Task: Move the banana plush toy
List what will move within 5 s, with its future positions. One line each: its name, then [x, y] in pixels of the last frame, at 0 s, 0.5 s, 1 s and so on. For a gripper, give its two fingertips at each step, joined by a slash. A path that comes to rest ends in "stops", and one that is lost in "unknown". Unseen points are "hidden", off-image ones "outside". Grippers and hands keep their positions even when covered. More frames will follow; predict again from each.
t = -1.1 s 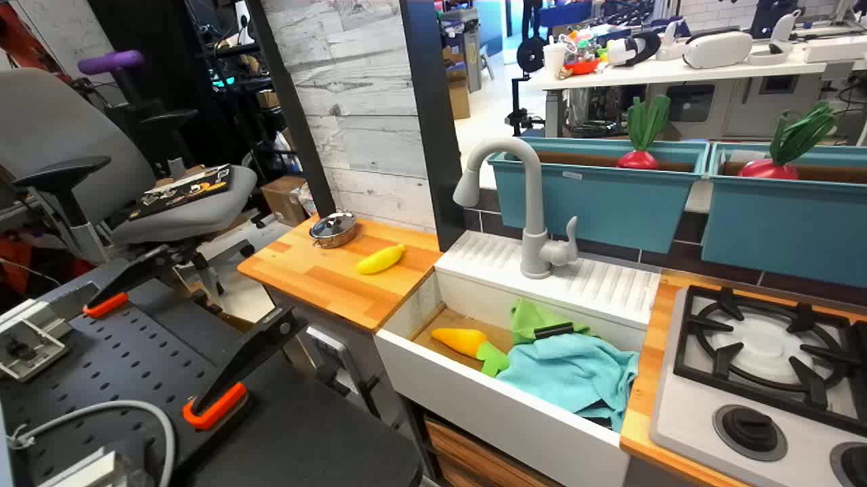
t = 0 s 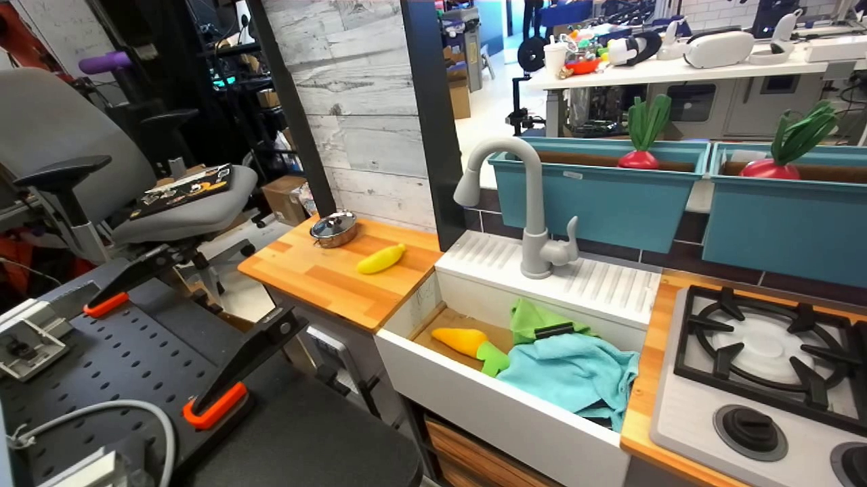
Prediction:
yellow banana plush toy: [381, 258] [381, 258] [381, 258] [381, 258] [381, 258] [377, 257] [367, 253] [357, 250] [335, 249] [296, 253] [275, 253]
gripper: [163, 81]/[145, 65] [261, 148]/[242, 127] [322, 210]/[303, 186] [360, 243]/[344, 217] [373, 255]/[358, 230] [381, 261]/[366, 236] [377, 262]/[370, 250] [371, 256]/[369, 251] [331, 252]/[329, 249] [283, 258]/[281, 256] [276, 250]/[273, 248]

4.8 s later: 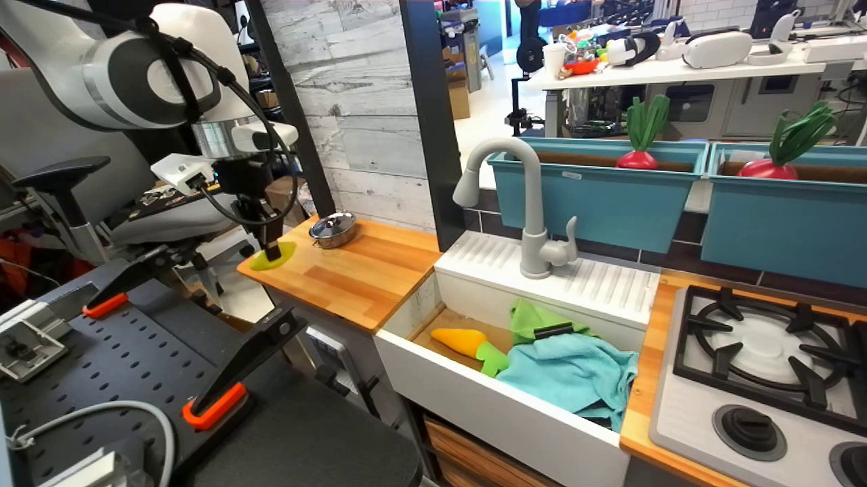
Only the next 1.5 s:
gripper: [275, 257]/[272, 255] [281, 240]/[277, 239] [288, 244]/[284, 242] [293, 250]/[288, 249]

